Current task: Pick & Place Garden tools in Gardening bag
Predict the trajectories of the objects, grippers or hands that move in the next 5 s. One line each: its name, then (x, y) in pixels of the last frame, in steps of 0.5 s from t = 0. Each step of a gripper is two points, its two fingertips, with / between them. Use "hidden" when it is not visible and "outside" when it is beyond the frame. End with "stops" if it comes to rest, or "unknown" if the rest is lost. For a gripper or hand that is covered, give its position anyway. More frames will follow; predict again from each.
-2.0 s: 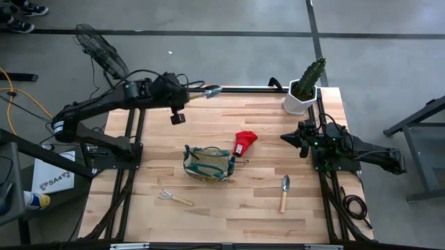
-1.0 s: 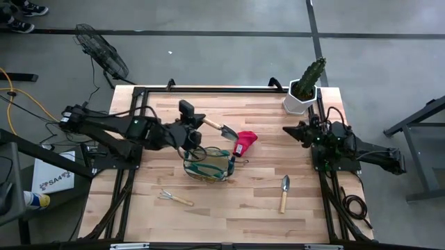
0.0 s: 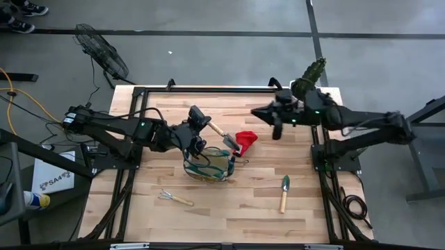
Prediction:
wide trowel with wooden handle: (225, 136) (222, 138) (220, 140) (223, 141) (224, 140) (224, 137) (222, 131) (226, 116) (234, 110) (239, 106) (239, 105)
robot's left gripper: (211, 118)/(210, 121) (211, 118)/(209, 119) (213, 120)/(211, 121) (217, 121)/(215, 121) (216, 120)/(214, 121) (217, 116)/(213, 119) (203, 108)/(201, 114) (194, 103)/(200, 113) (204, 92)/(209, 98) (219, 92)/(223, 96) (224, 92)/(229, 95)
robot's right gripper: (250, 111)/(250, 111) (228, 123)/(229, 118) (215, 133)/(214, 127) (213, 137)/(212, 133) (213, 134)/(213, 133) (212, 133)/(212, 131) (212, 129)/(212, 127) (219, 111)/(221, 108) (226, 106)/(228, 103) (233, 99)/(235, 97) (233, 99)/(236, 97)

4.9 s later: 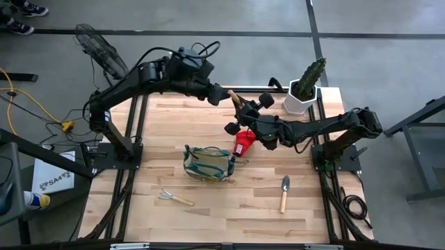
wide trowel with wooden handle: (239, 105) (240, 105) (239, 105) (238, 105) (238, 105) (238, 106) (238, 106) (238, 109) (236, 112) (226, 119) (202, 134)
robot's left gripper: (224, 93)/(229, 95) (225, 92)/(230, 94) (225, 92)/(231, 93) (226, 94)/(231, 95) (228, 95)/(231, 96) (228, 96)/(230, 96) (228, 95)/(230, 96) (227, 95)/(229, 96) (226, 93)/(228, 94) (224, 101)/(225, 103) (200, 124)/(199, 127)
robot's right gripper: (233, 99)/(236, 97) (232, 99)/(235, 97) (231, 100)/(233, 98) (231, 99)/(233, 97) (231, 100)/(233, 98) (231, 100)/(233, 98) (231, 100)/(233, 98) (228, 105)/(234, 100) (229, 120)/(235, 114) (235, 122)/(241, 115) (240, 129)/(244, 123)

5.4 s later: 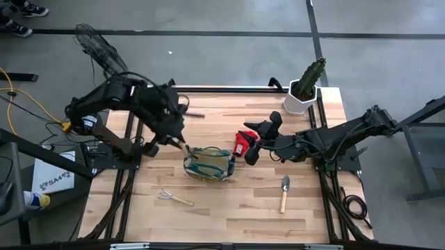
wide trowel with wooden handle: (182, 147) (177, 157) (178, 158) (179, 160) (179, 163) (178, 165) (173, 168) hidden hidden hidden hidden
robot's left gripper: (183, 145)/(181, 148) (178, 157)/(175, 160) (178, 157)/(175, 160) (178, 157)/(175, 160) (177, 160)/(173, 163) (178, 161)/(174, 164) (176, 170)/(173, 173) (185, 181)/(182, 184) (190, 183)/(187, 185) stops
robot's right gripper: (239, 131)/(243, 125) (239, 131)/(243, 125) (239, 156)/(241, 150) (258, 147)/(258, 141) (267, 148)/(267, 142) stops

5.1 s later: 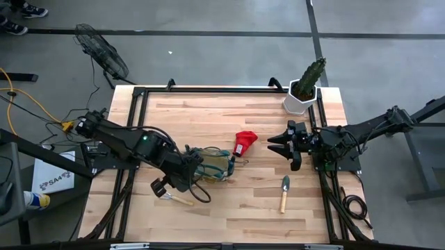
robot's left gripper: (190, 182)/(187, 184) (193, 177)/(190, 179) (195, 176)/(193, 178) (198, 172)/(196, 174) (200, 171)/(197, 173) (198, 168)/(195, 171) (198, 163)/(193, 169) (196, 155)/(189, 165) (188, 148)/(184, 159) (182, 146)/(181, 154) (173, 142)/(172, 150)

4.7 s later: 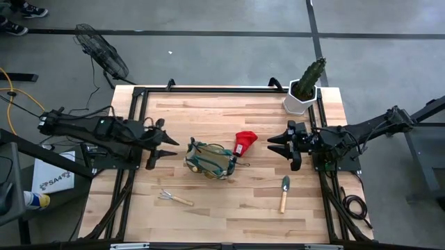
robot's left gripper: (179, 145)/(178, 154) (170, 141)/(168, 149) (166, 140)/(165, 147) stops
robot's right gripper: (267, 147)/(267, 141) (267, 147)/(267, 141) (267, 147)/(267, 141) (267, 147)/(267, 141) (267, 147)/(267, 141) (267, 146)/(267, 142) (268, 158)/(268, 156) (275, 176)/(277, 176) (280, 210)/(286, 211) (282, 222)/(288, 222) (277, 217)/(284, 217)

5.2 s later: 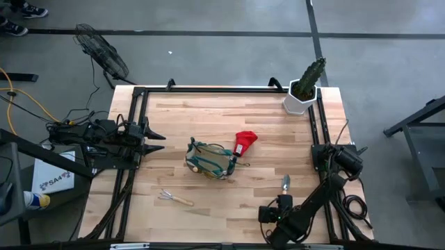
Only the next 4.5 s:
robot's right gripper: (274, 212)/(280, 213) (276, 211)/(282, 212) (275, 206)/(282, 208) (274, 205)/(281, 206) (275, 203)/(281, 204) (275, 203)/(281, 204) (276, 203)/(279, 204) (272, 209)/(274, 210) (275, 212)/(278, 212) (292, 218)/(294, 217)

